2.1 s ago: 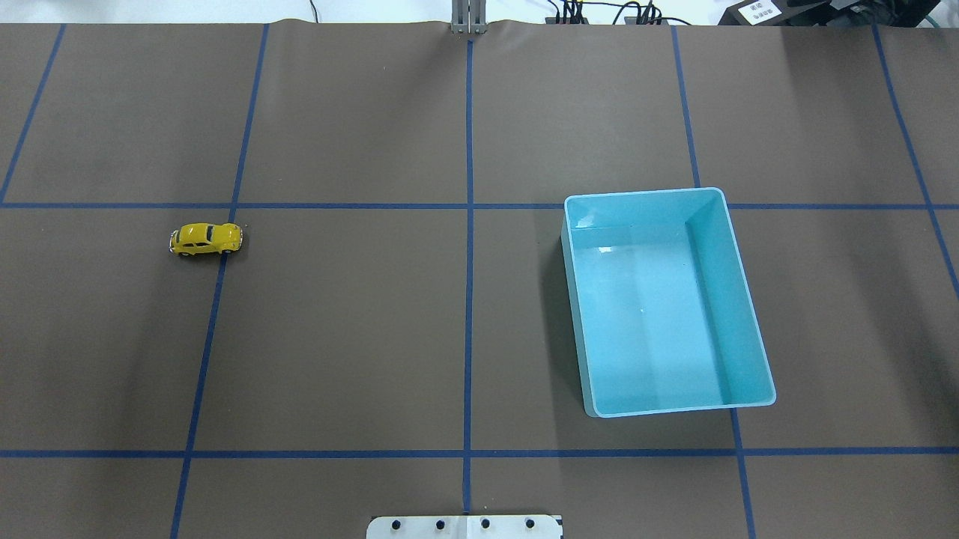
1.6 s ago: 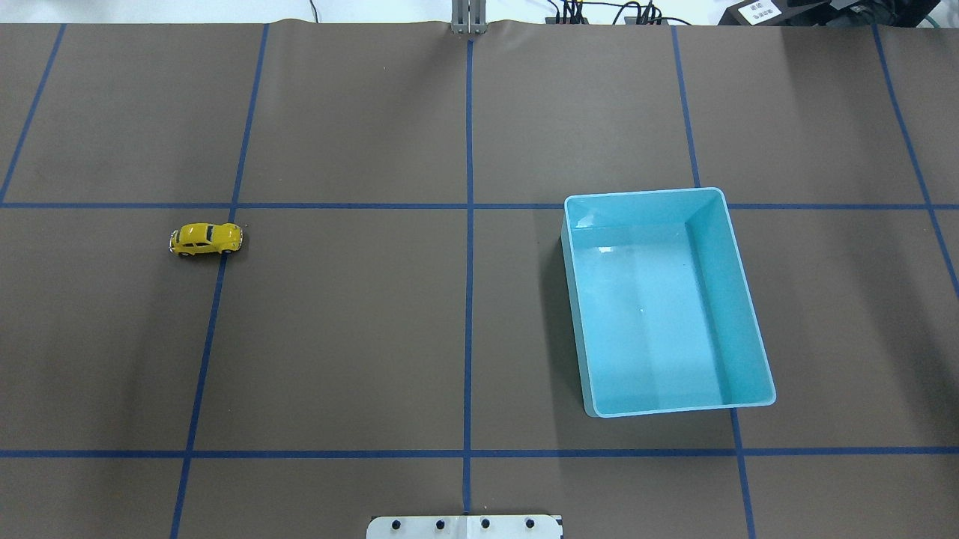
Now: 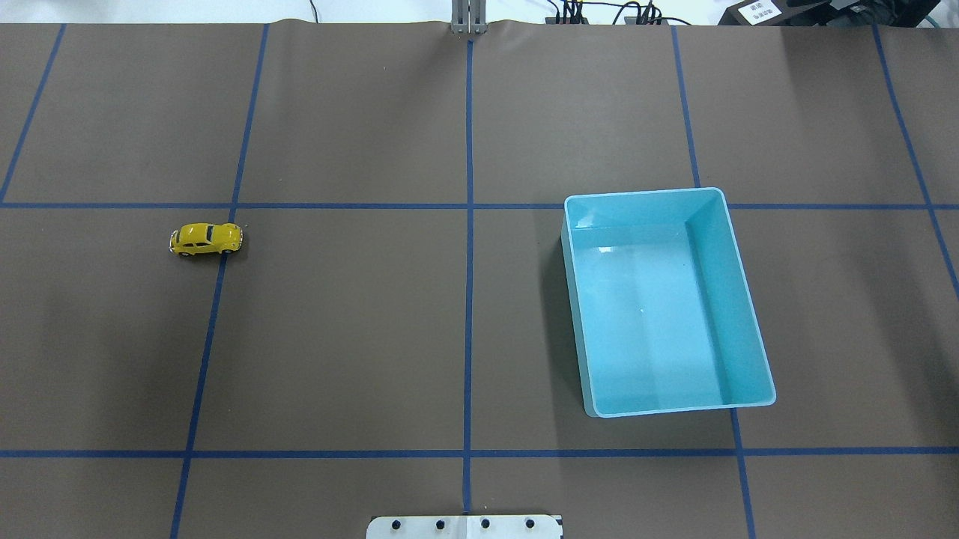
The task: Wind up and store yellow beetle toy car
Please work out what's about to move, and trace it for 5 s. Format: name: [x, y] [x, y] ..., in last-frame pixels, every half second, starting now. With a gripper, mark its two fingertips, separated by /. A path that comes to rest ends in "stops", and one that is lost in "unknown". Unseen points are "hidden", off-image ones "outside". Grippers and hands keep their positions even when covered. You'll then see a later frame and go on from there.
robot's left gripper: outside outside [71, 153]/[108, 189] [188, 180]/[217, 227] [229, 186]/[233, 240] [224, 182]/[213, 233] [218, 199]/[208, 247] [226, 208]/[217, 255] [229, 210]/[219, 256] [231, 215]/[221, 259] [233, 227]/[226, 258]

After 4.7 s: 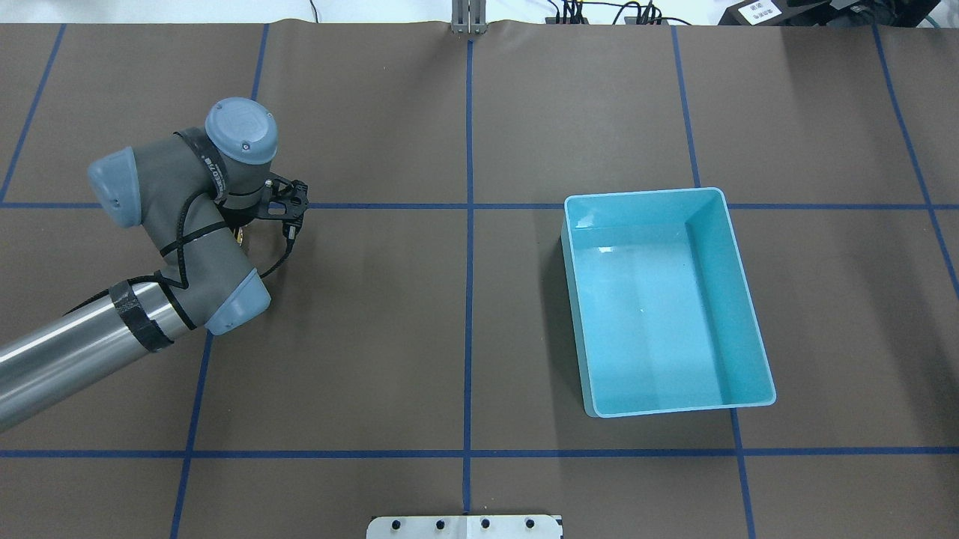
yellow beetle toy car: [205, 238] [211, 237] [221, 235] [238, 231] [236, 237] [233, 243] [232, 243] [236, 244] [238, 244] [234, 247] [224, 252]
robot's left gripper: [232, 217]/[223, 260] [235, 231]/[229, 256] [248, 216]/[242, 243] [270, 224]/[263, 251] [267, 235]/[258, 261] [260, 233]/[251, 260] [260, 232]/[252, 259] [263, 233]/[256, 260] [265, 233]/[258, 260] [261, 236]/[253, 262] [254, 242]/[246, 268]

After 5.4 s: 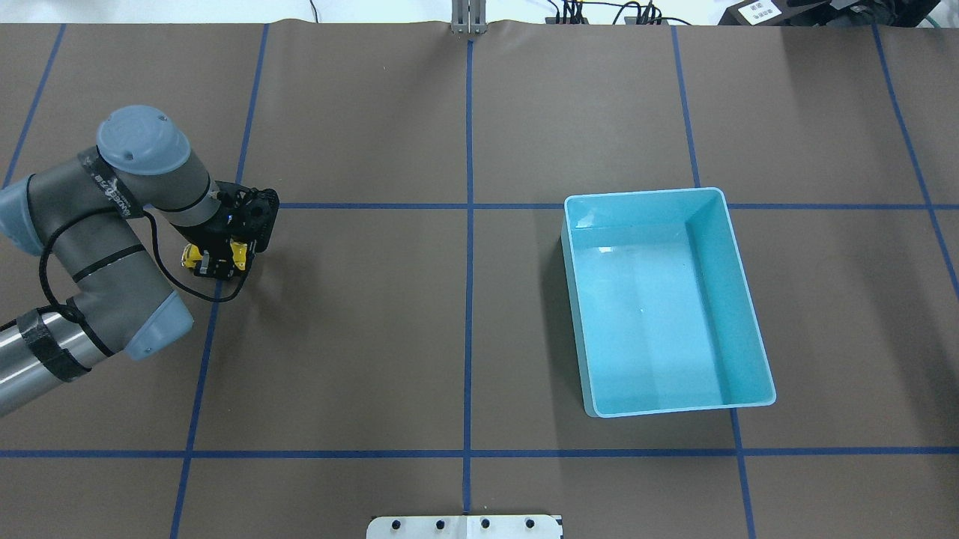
yellow beetle toy car: [216, 256] [207, 260] [198, 263] [188, 265] [178, 267] [169, 268] [162, 269] [158, 269] [156, 270] [188, 273] [271, 280]
robot's left gripper: [247, 246]/[239, 272] [237, 249]/[229, 275] [228, 251]/[220, 277] [221, 253]/[212, 279] [211, 255]/[202, 281] [200, 257]/[191, 283] [195, 257]/[184, 283] [191, 257]/[181, 283] [189, 259]/[178, 285] [189, 254]/[175, 289] [189, 245]/[170, 293]

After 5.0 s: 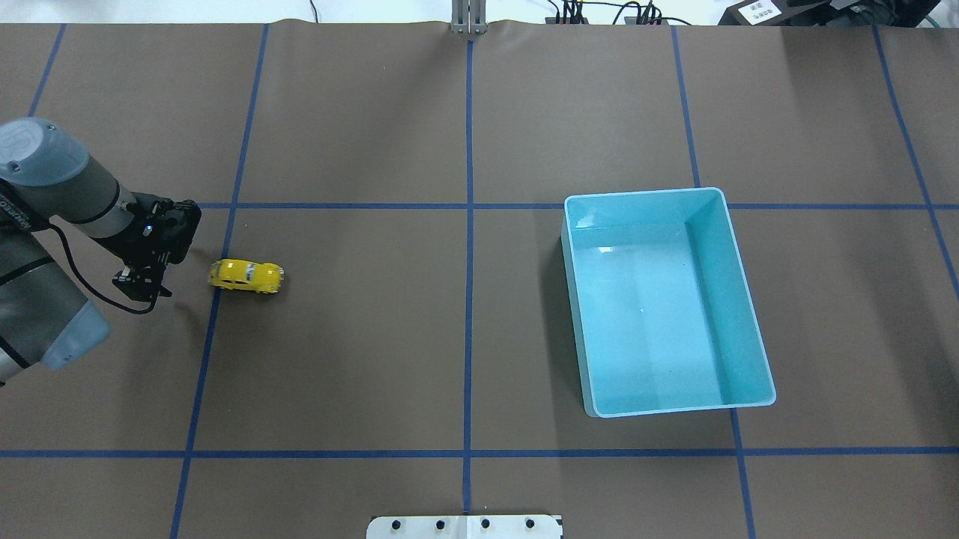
yellow beetle toy car: [247, 277] [496, 306] [526, 311] stops
robot's left gripper: [189, 245]/[170, 293] [189, 245]/[170, 293] [181, 233]/[163, 281] [120, 188]/[122, 237] outside/[31, 168] outside outside outside outside stops
robot's right gripper: outside outside outside outside [886, 156]/[955, 146] [691, 182]/[742, 136] [609, 249]/[633, 184] [530, 312]/[542, 248] [518, 317]/[521, 258] [525, 323]/[526, 267] [527, 335]/[526, 280]

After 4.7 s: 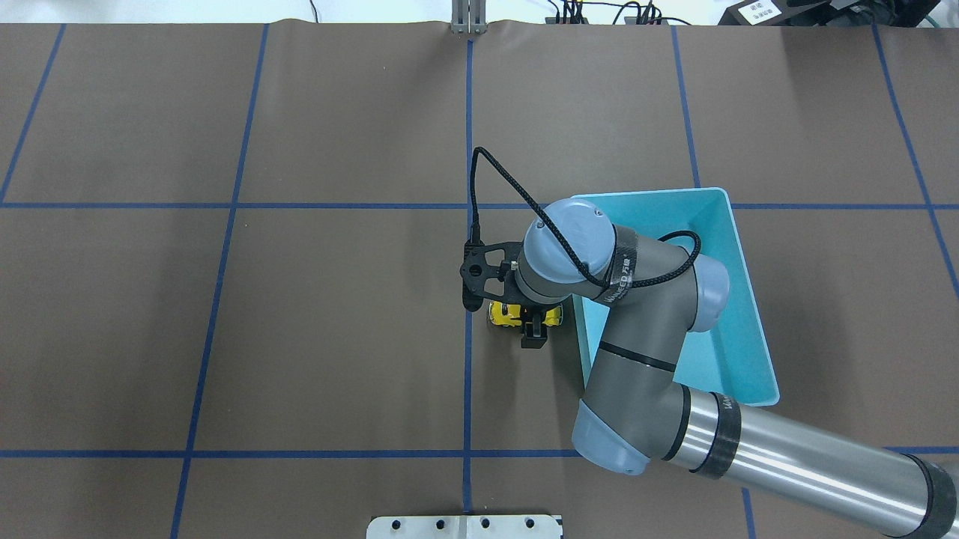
yellow beetle toy car: [524, 311] [524, 311] [524, 315] [505, 316] [520, 256] [589, 251] [670, 266] [658, 285] [647, 297] stops
robot's right gripper: [526, 329]/[526, 273] [527, 337]/[526, 283] [519, 340]/[519, 294] [502, 331]/[503, 302] [487, 279]/[490, 245] [608, 258]/[605, 222] [660, 282]/[655, 250] [650, 298]/[646, 269] [645, 314]/[639, 275] [661, 274]/[659, 215] [786, 141]/[824, 101]

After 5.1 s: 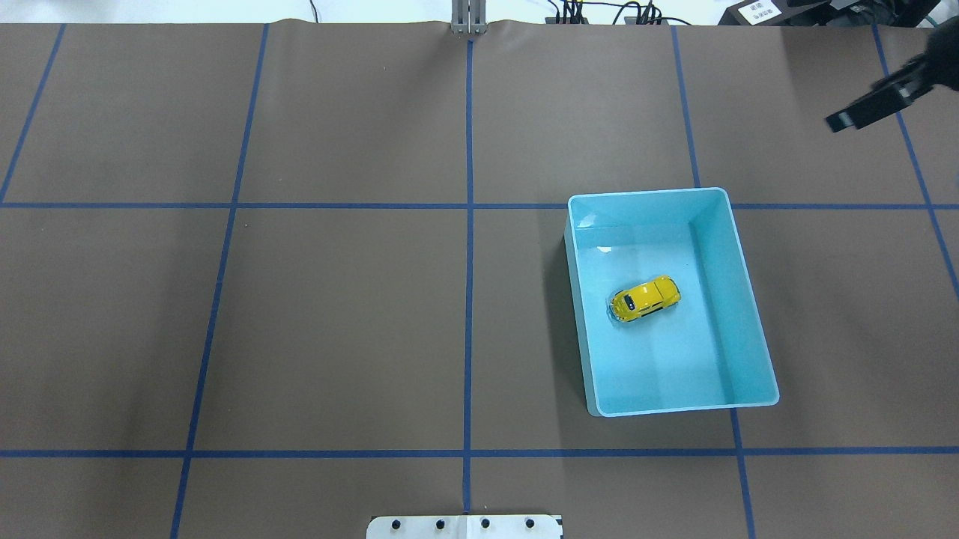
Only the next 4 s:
robot's right gripper: [831, 130]/[874, 98] outside outside outside outside stops

